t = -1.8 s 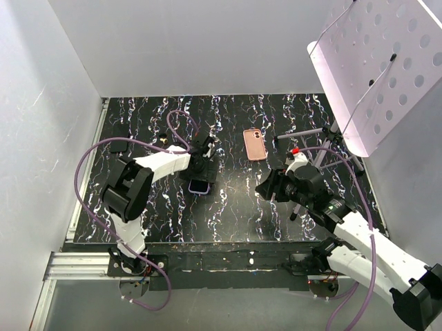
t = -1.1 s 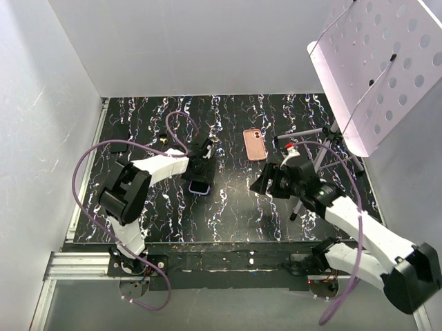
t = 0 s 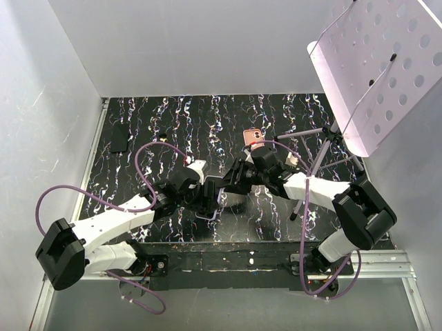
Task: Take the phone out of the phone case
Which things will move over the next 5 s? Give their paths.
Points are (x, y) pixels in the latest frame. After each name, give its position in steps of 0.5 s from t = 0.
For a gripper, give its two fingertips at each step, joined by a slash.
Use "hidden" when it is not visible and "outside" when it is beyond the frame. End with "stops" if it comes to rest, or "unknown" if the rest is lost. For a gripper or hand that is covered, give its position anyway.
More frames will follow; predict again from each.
black smartphone: (210, 198) (220, 199) (252, 186) (257, 189) (259, 192) (260, 192) (260, 191) (260, 189) (261, 187) (262, 182) (259, 181)
lavender phone case: (210, 198) (220, 199) (252, 186) (257, 189) (259, 192) (260, 192) (260, 191) (260, 189) (261, 187) (262, 182) (259, 181)
robot's left gripper: (201, 202)/(217, 205) (210, 202)/(227, 206) (217, 193)/(227, 196) (240, 202)/(243, 205) (241, 204)/(242, 206) (240, 207)/(242, 209) (238, 207)/(241, 209) (243, 207)/(244, 208) (245, 208)/(244, 209) (245, 206)/(244, 207) (251, 199)/(251, 201)
robot's right gripper: (217, 185)/(223, 189) (222, 188)/(223, 188) (256, 175)/(256, 176) (260, 177)/(260, 177) (261, 177)/(261, 177) (263, 176)/(262, 177) (263, 176)/(263, 176) (262, 174)/(262, 175) (264, 173)/(263, 173) (263, 168)/(262, 169) (266, 157)/(264, 158)

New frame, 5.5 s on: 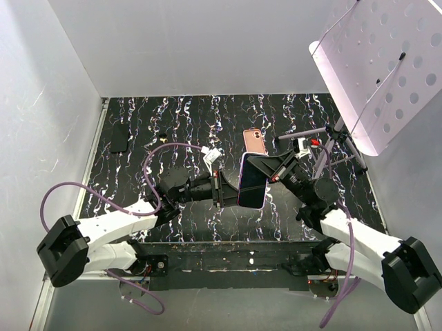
black smartphone: (253, 180) (247, 179) (244, 186) (243, 190) (242, 190) (240, 178) (231, 167) (228, 163) (227, 162) (224, 162) (217, 171)
lavender phone case: (253, 180) (247, 179) (244, 186) (243, 190) (242, 190) (240, 178) (231, 167) (228, 163) (227, 162) (229, 159) (257, 154)
robot's left gripper: (250, 198)/(250, 198) (237, 191)/(239, 191) (223, 198)/(231, 205) (231, 211)/(232, 213) (236, 210)/(237, 209) (238, 193)/(239, 193) (227, 179)/(228, 179) (225, 177)/(225, 176) (225, 177)/(225, 176) (224, 175)/(224, 174) (218, 180)/(219, 179)
robot's right gripper: (247, 158)/(246, 158) (241, 155)/(241, 157) (237, 167)/(237, 168) (235, 167)/(235, 168) (234, 168)/(233, 169) (234, 167)/(237, 170) (241, 192)/(245, 189) (238, 191)/(239, 190) (237, 185)/(237, 184) (235, 178)/(236, 178) (261, 175)/(263, 175)

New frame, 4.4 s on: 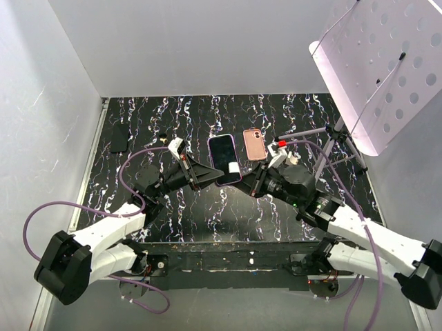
black smartphone: (224, 160) (224, 175) (172, 147) (146, 127) (142, 131) (143, 133) (142, 134) stops
lavender phone case: (224, 160) (257, 154) (259, 159) (266, 163) (264, 166) (251, 170) (248, 170) (252, 163) (256, 155) (254, 142) (252, 141)
robot's left gripper: (224, 175)/(224, 174) (222, 186)/(222, 185) (173, 157)/(175, 158) (147, 137)/(149, 137) (145, 142)/(146, 142) (143, 140)/(145, 139) (138, 142)/(143, 139) (131, 147)/(141, 142) (133, 136)/(147, 131) (179, 121)/(194, 119) (188, 123)/(203, 123)
robot's right gripper: (232, 180)/(233, 180) (261, 174)/(262, 173) (265, 180)/(266, 180) (272, 184)/(273, 184) (270, 186)/(272, 186) (261, 189)/(262, 189) (257, 189)/(258, 189) (253, 190)/(254, 190) (263, 173)/(265, 173) (258, 152)/(259, 152) (257, 152)/(258, 152)

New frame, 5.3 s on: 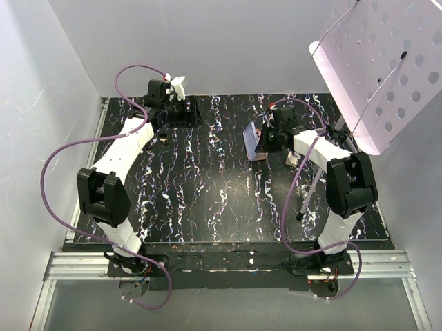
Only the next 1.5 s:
robot's left gripper: (189, 124)/(204, 123) (191, 124)/(205, 123) (191, 124)/(206, 124) (195, 126)/(211, 129)
robot's right gripper: (257, 151)/(258, 151) (255, 147)/(265, 148) (249, 168)/(266, 165) (262, 178)/(281, 177)

